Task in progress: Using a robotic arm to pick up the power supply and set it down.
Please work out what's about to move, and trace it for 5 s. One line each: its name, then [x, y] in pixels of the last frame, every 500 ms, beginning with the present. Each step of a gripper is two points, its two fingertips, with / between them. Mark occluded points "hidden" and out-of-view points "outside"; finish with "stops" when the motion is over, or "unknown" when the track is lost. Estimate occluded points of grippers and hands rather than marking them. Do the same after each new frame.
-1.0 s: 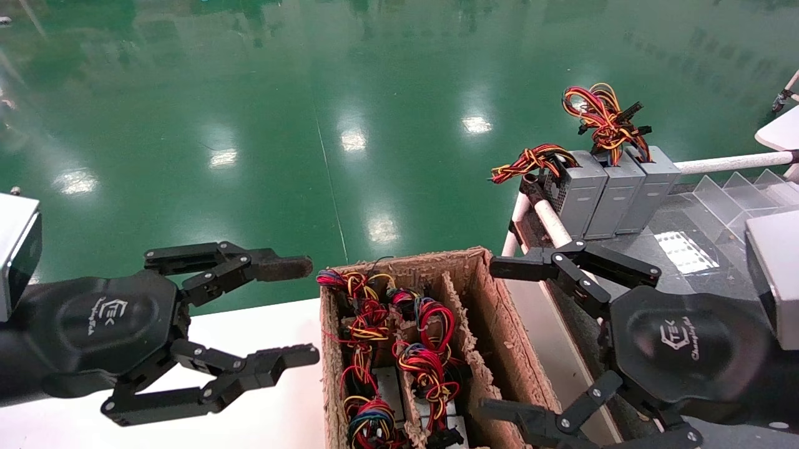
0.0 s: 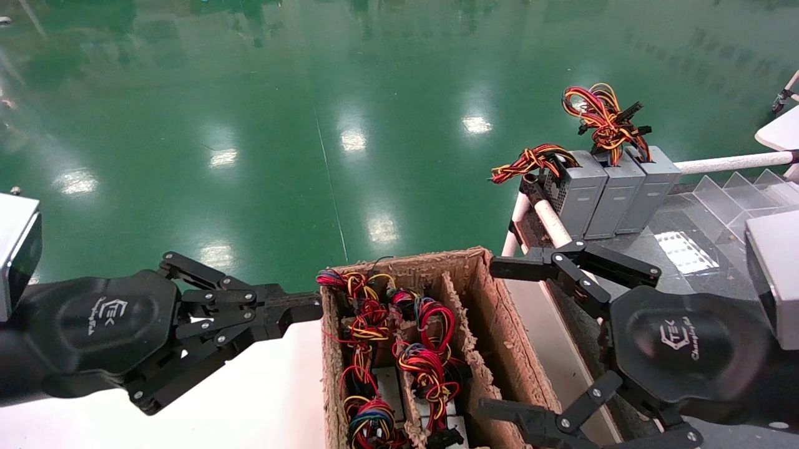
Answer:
grey power supply with coloured cables: hidden hidden hidden hidden hidden hidden hidden [377, 446] [421, 403] [518, 282] [588, 258]
robot's left gripper: [309, 266]/[309, 256] [309, 265]/[309, 257] [307, 282]/[306, 242] [297, 308]/[295, 222] [285, 325]/[285, 211] stops
robot's right gripper: [485, 410]/[489, 301] [481, 413]/[486, 307] outside/[433, 409] outside outside outside outside outside [443, 348]/[444, 337] [563, 191]/[566, 184] [703, 123]/[707, 118]

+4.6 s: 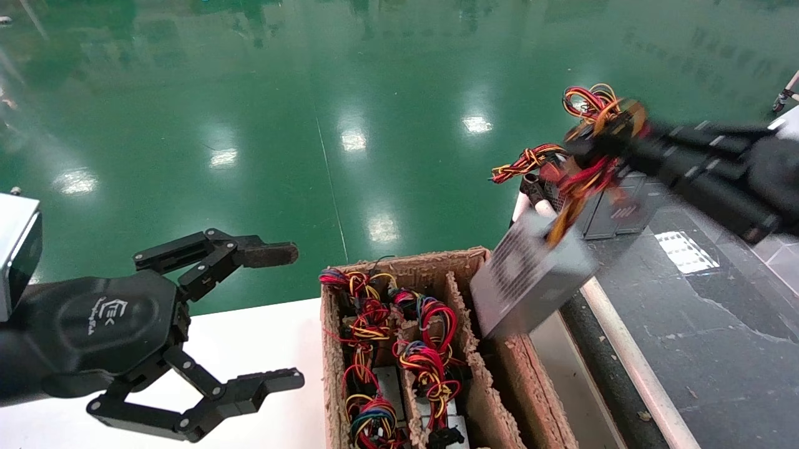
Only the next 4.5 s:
grey power supply with coloured cables: [539, 256] [600, 258] [662, 261] [624, 232] [600, 213] [598, 213] [601, 217] [592, 222] stops
robot's right gripper: [592, 167]/[595, 160] [720, 127]/[725, 122] [708, 168]/[712, 163] [646, 148]/[650, 144] [615, 123]/[619, 119] [605, 129]/[610, 124] [609, 133]/[623, 121] [625, 126]/[656, 106] [623, 125]/[661, 97] [588, 153]/[622, 114]

